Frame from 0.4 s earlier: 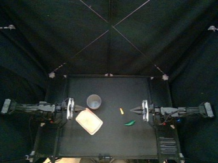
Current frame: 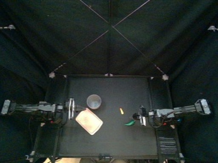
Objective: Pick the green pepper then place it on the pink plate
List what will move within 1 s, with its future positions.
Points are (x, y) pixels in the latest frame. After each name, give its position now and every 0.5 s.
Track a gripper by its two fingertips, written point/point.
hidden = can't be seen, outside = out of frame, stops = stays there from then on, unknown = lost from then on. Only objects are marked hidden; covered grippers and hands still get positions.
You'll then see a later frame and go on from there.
right gripper: (131, 117)/(131, 118) (130, 121)/(131, 126) (129, 121)/(130, 126)

